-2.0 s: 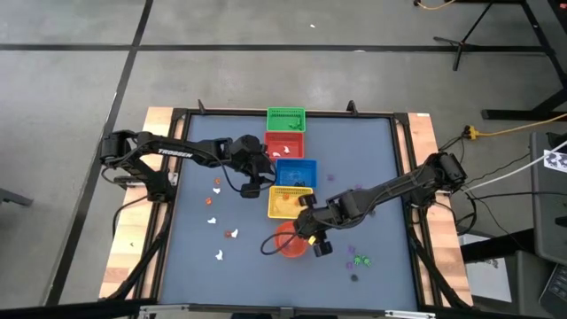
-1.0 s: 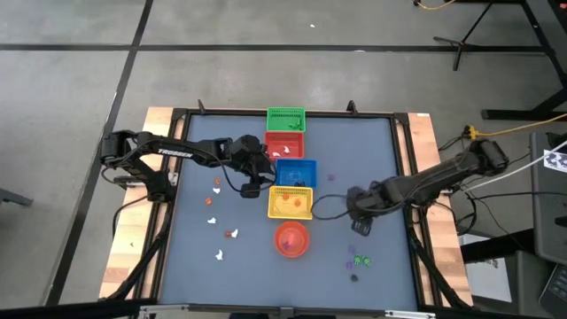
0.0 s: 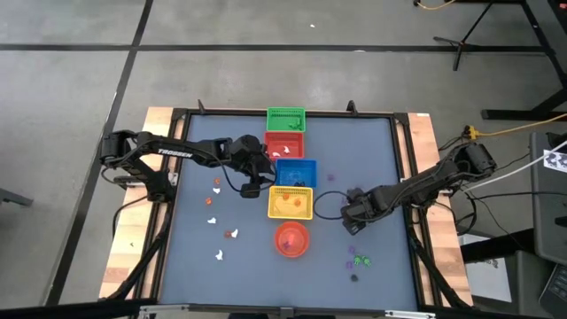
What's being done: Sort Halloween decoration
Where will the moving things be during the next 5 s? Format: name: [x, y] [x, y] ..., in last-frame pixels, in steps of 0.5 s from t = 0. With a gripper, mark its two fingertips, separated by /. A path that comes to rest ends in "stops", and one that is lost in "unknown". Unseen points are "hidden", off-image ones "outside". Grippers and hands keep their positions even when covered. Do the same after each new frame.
purple toy: hidden hidden hidden hidden hidden hidden hidden hidden [305, 226] [293, 235] [288, 239]
robot's right gripper: [358, 221]/[366, 214] [359, 219]/[363, 217] [360, 219]/[362, 217] [360, 219]/[362, 217] [358, 221]/[360, 219] [358, 220]/[359, 220] [358, 220]/[358, 220] [342, 222]/[342, 222] [308, 229]/[308, 229] [294, 239]/[294, 239] [294, 240]/[294, 239]

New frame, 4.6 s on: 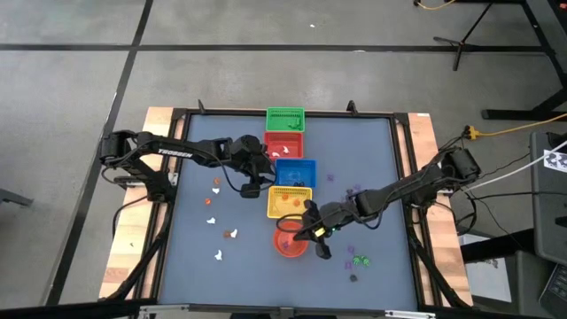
robot's left gripper: [276, 176]/[275, 183] [271, 177]/[270, 184] [248, 191]/[247, 197] [237, 224]/[236, 230] [234, 228]/[234, 238] [234, 229]/[234, 239] [235, 230]/[235, 240] [235, 229]/[235, 239] stops
robot's right gripper: [294, 239]/[294, 239] [295, 240]/[294, 238] [296, 241]/[295, 236] [297, 243]/[295, 237] [302, 247]/[300, 242] stops

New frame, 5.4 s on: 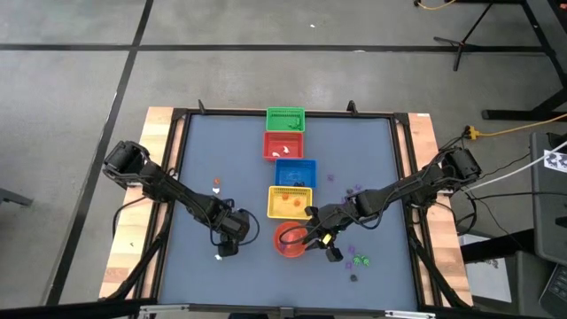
robot's left gripper: [235, 230]/[235, 236] [235, 230]/[235, 236] [235, 231]/[235, 235] [236, 232]/[236, 236] [243, 232]/[244, 236] [246, 232]/[246, 236] [249, 229]/[249, 238] [249, 230]/[249, 239] [249, 231]/[249, 237] stops
robot's right gripper: [305, 250]/[303, 245] [305, 250]/[303, 245] [305, 250]/[303, 245] [305, 250]/[303, 245] [309, 245]/[307, 240] [315, 241]/[313, 236] stops

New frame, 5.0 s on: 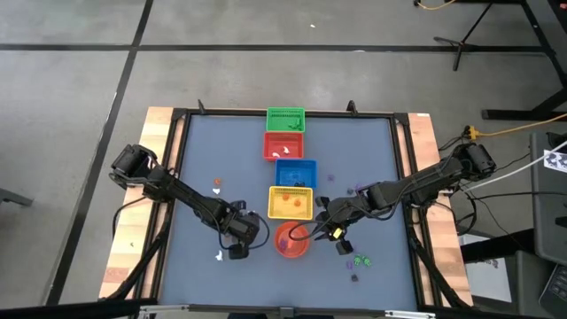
white ghost: hidden hidden hidden hidden hidden [283, 149] [288, 145] [294, 144] stops
robot's left gripper: [249, 233]/[249, 235] [257, 234]/[257, 236] [262, 226]/[262, 228] [264, 206]/[264, 209] [270, 167]/[270, 169] [281, 148]/[282, 150] [280, 140]/[281, 145] stops
robot's right gripper: [315, 240]/[313, 235] [315, 240]/[313, 235] [315, 240]/[313, 235] [315, 240]/[313, 235] [315, 239]/[313, 234] [314, 235]/[312, 230] [314, 234]/[312, 229] [326, 219]/[324, 214] [349, 188]/[348, 183] [355, 182]/[354, 178] [360, 185]/[358, 181]

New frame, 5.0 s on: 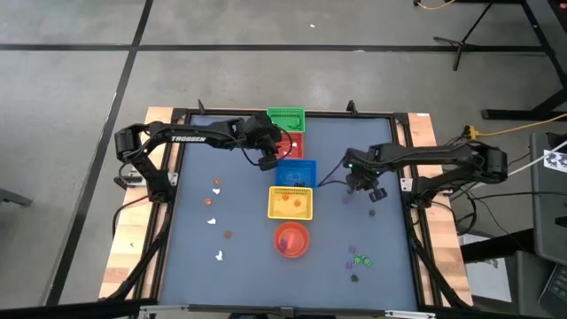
robot's right gripper: [360, 185]/[358, 181] [360, 187]/[358, 183] [360, 187]/[357, 183] [359, 184]/[357, 181] [358, 185]/[355, 181] [359, 189]/[356, 185] [358, 187]/[357, 185] [358, 187]/[358, 186] [352, 181]/[352, 181] [347, 178]/[347, 178] [328, 178]/[328, 178]

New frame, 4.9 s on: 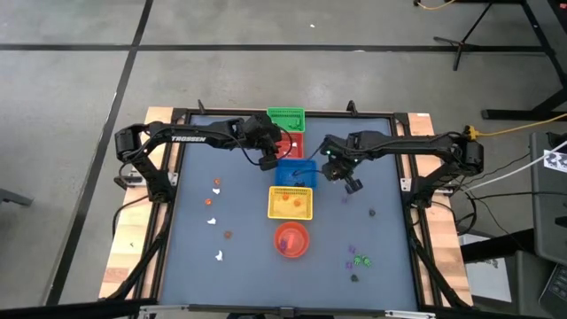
purple toy: hidden hidden [301, 228] [294, 230] [288, 234] stops
robot's right gripper: [333, 176]/[333, 176] [311, 207]/[311, 207] [306, 237]/[306, 237] [299, 226]/[299, 226] [299, 223]/[298, 223] [299, 218]/[296, 208] [327, 200]/[325, 190] [348, 191]/[347, 182] stops

